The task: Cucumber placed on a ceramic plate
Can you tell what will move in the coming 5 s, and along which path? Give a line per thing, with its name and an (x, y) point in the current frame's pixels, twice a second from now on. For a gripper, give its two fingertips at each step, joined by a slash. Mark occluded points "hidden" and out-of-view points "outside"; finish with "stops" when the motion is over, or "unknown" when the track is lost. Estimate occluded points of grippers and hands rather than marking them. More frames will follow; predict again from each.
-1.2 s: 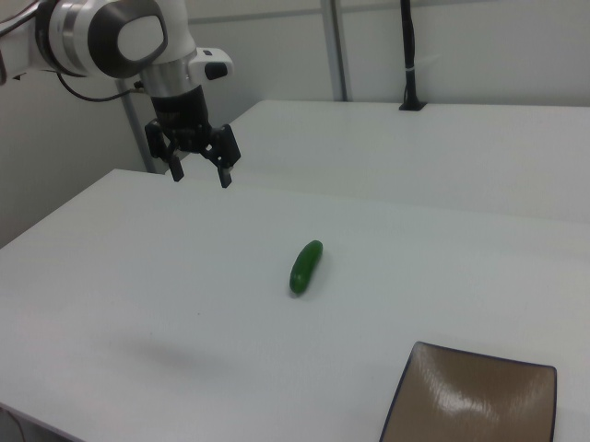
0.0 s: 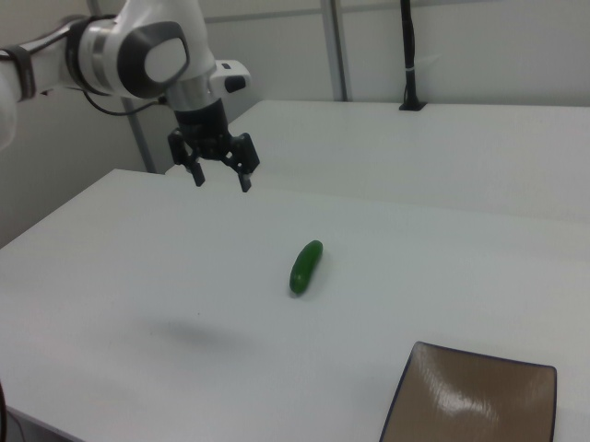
green cucumber: (305, 267) (305, 267) (305, 267) (305, 267) (305, 267) (305, 267) (303, 251) (300, 231) (297, 211) (323, 225) (360, 249)
gripper: (246, 189)/(204, 184) (277, 202)/(237, 198) (301, 232)/(263, 229) (313, 252)/(277, 251) (323, 263)/(287, 262) (326, 269)/(290, 269) (319, 272)/(299, 272) (319, 264)/(302, 264) (317, 219)/(298, 218) (300, 202)/(280, 199) (311, 223)/(288, 222)

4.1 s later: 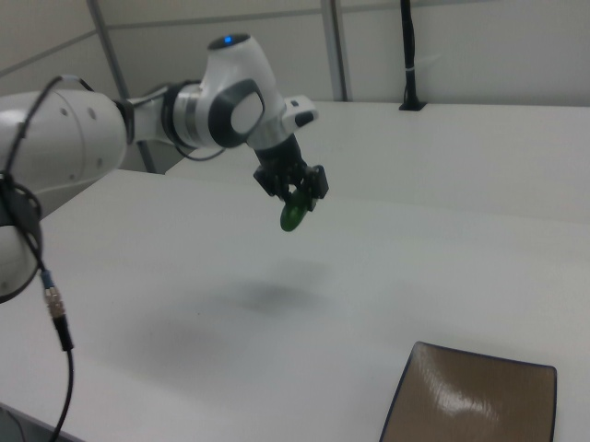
green cucumber: (296, 206) (332, 231) (369, 255) (405, 280) (473, 367) (479, 403) (476, 423) (470, 419) (464, 416) stops
gripper: (314, 211)/(296, 210) (296, 203)/(276, 201) (325, 230)/(301, 229) (420, 283)/(391, 281) (498, 367)/(466, 363) (504, 420)/(473, 414) (499, 435)/(469, 429) (505, 439)/(457, 429) (515, 428)/(451, 417) (464, 291)/(403, 286) (324, 206)/(271, 197)

